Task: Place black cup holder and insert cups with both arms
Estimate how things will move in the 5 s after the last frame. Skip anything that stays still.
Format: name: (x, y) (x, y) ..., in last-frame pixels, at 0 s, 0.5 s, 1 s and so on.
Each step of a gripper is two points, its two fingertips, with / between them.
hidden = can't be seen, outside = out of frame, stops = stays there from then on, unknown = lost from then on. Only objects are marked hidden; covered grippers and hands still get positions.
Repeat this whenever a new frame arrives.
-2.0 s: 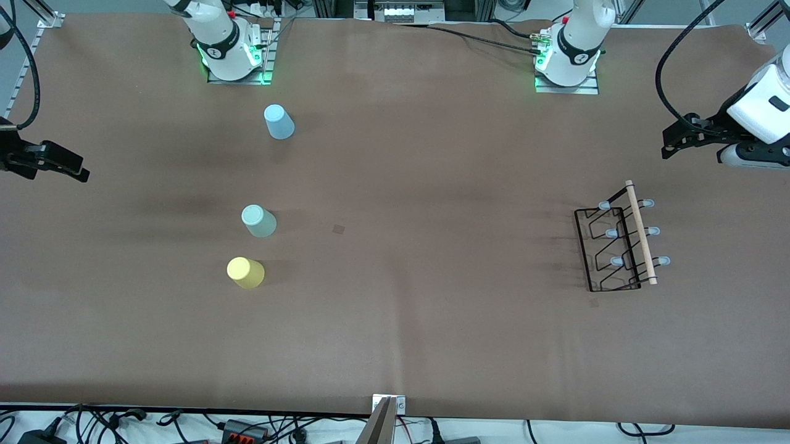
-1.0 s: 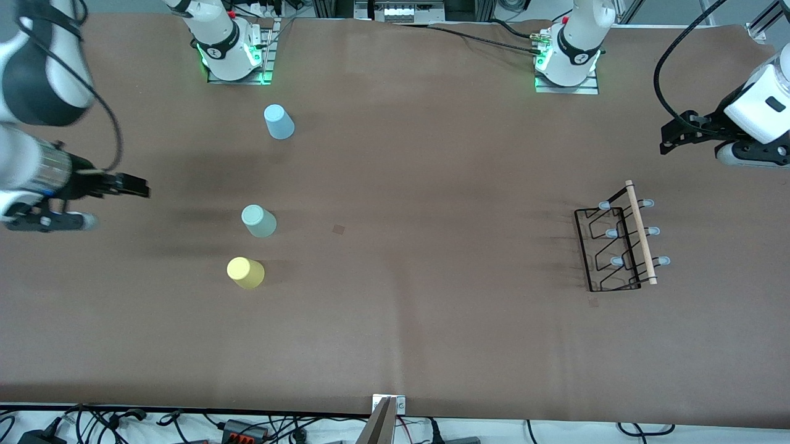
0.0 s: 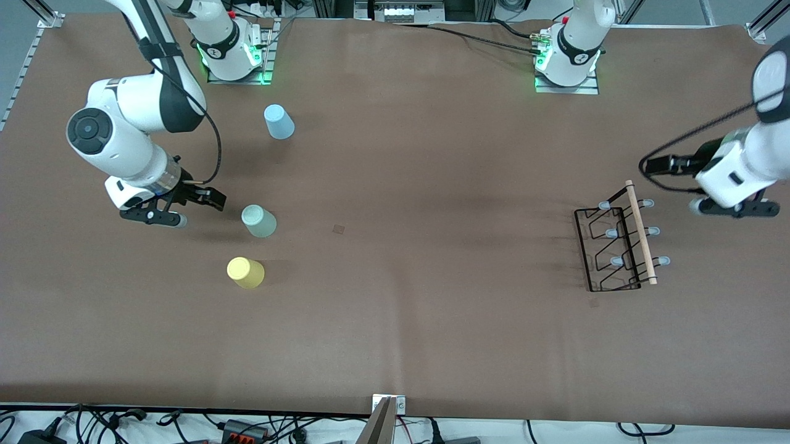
black wire cup holder with wooden handle: (620, 241) (620, 241) (620, 241) (620, 241) (617, 241) (613, 235) (543, 221) (472, 207) (441, 202) (425, 202) (409, 205)
robot's left gripper: (648, 172)/(692, 173) (642, 225)/(683, 225) (624, 243)/(662, 244) (626, 245)/(650, 245) (635, 246)/(642, 246) (641, 242)/(648, 242) (592, 230)/(599, 231) (476, 211)/(483, 212) (425, 198)/(432, 198) (414, 201)/(421, 201) (407, 203)/(413, 204)
robot's right gripper: (187, 202)/(221, 208) (208, 200)/(242, 204) (193, 200)/(229, 203) (194, 201)/(231, 203) (194, 201)/(231, 203) (195, 201)/(231, 203) (195, 201)/(231, 203) (201, 211)/(236, 214) (223, 220)/(256, 224) (237, 219)/(269, 222) (241, 219)/(272, 222)

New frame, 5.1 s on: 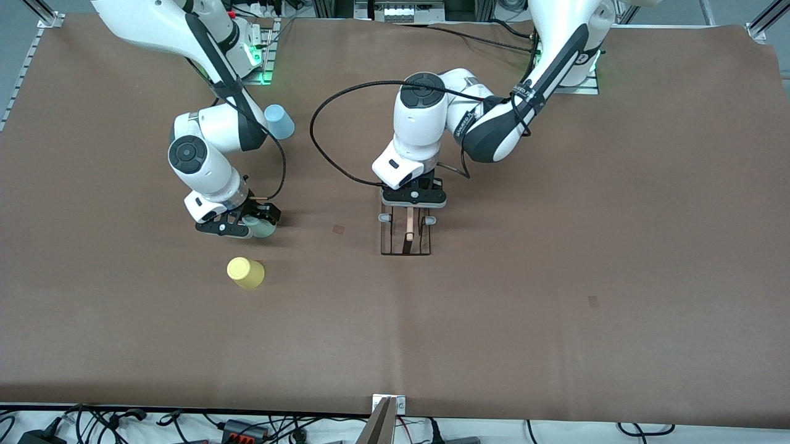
pale green cup: (259, 221) (260, 222) (256, 222) (261, 218) (306, 199) (352, 180) (368, 176) (382, 173) (393, 177) stops
robot's left gripper: (406, 204)/(413, 204) (408, 205)/(414, 206) (405, 208)/(420, 209) (412, 192)/(452, 191) (487, 158)/(531, 159) (542, 160)/(589, 168) (580, 170)/(626, 175) (656, 183)/(704, 184) (673, 169)/(726, 173) (670, 165)/(722, 168) (667, 158)/(720, 163)
robot's right gripper: (241, 218)/(272, 222) (247, 220)/(269, 222) (244, 219)/(266, 221) (231, 218)/(256, 219) (252, 192)/(278, 198) (340, 167)/(364, 178) (370, 158)/(393, 169) (373, 160)/(395, 171) (367, 161)/(399, 175) (275, 197)/(313, 205) (201, 250)/(239, 251)

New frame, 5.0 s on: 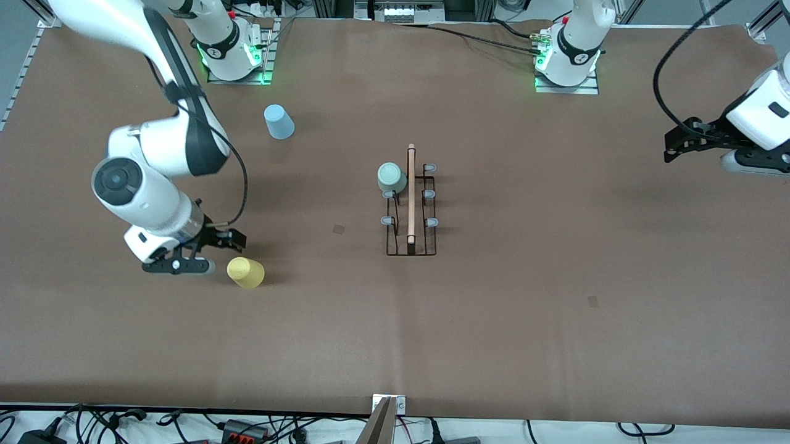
yellow cup: (246, 273) (246, 273) (246, 273) (245, 273) (268, 259) (319, 234) (369, 230) (378, 230) (383, 230) (388, 229) (391, 227)
robot's right gripper: (201, 249)/(238, 249) (219, 268)/(254, 268) (224, 271)/(258, 270) (231, 272)/(254, 271) (227, 257)/(254, 256) (316, 218)/(342, 226) (354, 222)/(378, 231) (367, 219)/(391, 228) (375, 214)/(398, 222) (371, 211)/(403, 223) (252, 225)/(290, 240)

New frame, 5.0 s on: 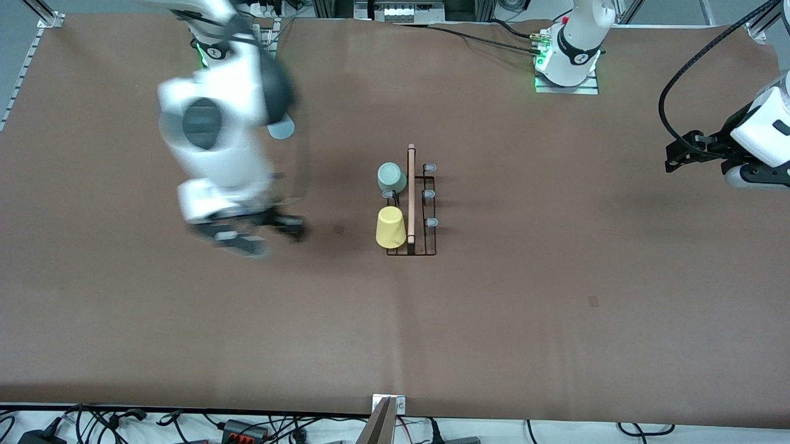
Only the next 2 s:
robot's right gripper: (261, 225)/(299, 240) (47, 196)/(94, 208) (41, 148)/(88, 158) (50, 152)/(95, 162) (39, 156)/(87, 164)

